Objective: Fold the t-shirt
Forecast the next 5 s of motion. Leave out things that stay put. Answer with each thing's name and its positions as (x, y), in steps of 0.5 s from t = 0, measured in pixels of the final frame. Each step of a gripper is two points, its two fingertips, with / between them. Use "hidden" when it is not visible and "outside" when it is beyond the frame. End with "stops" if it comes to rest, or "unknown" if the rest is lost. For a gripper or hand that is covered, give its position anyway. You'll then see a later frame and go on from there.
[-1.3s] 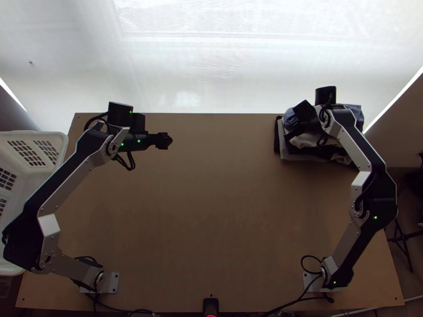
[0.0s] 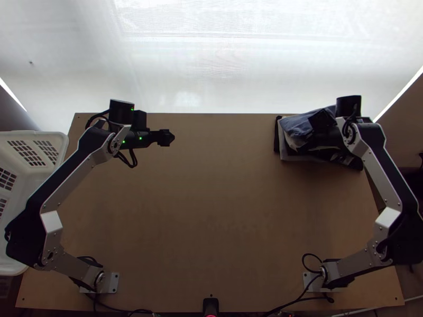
robot's left gripper: (156, 139)/(175, 139) (155, 137)/(174, 137) (156, 137)/(175, 137) (156, 138)/(175, 137) (156, 138)/(176, 137) (154, 143)/(173, 142) (139, 135)/(160, 135) (94, 137)/(118, 135) (57, 164)/(82, 158) (62, 181)/(88, 177) (74, 197)/(98, 193)
robot's right gripper: (300, 136)/(300, 136) (294, 139)/(314, 128) (327, 102)/(353, 98) (333, 124)/(355, 126) (340, 101)/(365, 103) (300, 118)/(322, 116) (300, 110)/(324, 105) (336, 102)/(366, 103) (350, 135)/(386, 132) (330, 177)/(363, 172) (313, 190)/(340, 188)

